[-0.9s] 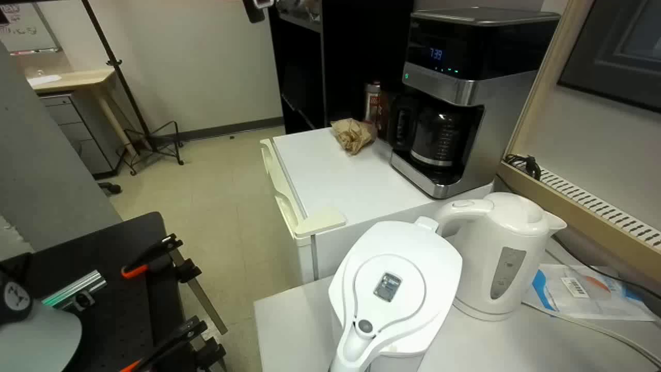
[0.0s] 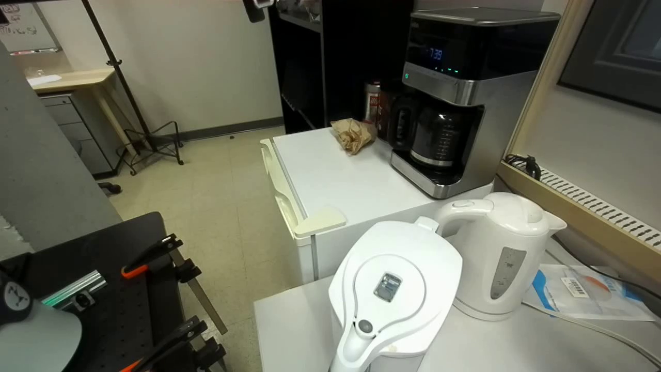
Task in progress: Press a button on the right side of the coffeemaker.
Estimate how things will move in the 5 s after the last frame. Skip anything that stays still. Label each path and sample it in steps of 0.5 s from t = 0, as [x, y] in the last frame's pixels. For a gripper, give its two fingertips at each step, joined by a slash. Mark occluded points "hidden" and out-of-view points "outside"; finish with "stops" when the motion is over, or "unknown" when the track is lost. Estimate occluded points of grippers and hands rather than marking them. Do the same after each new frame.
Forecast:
black robot gripper: [256, 22]/[265, 6] [256, 22]/[265, 6] [271, 37]/[285, 20] [317, 64]/[339, 46] [372, 82]/[382, 76] [400, 81]/[405, 77] [423, 79]/[428, 76] [437, 80]/[442, 78] [441, 87]/[446, 84] [437, 91]/[443, 87] [434, 92]/[439, 89]

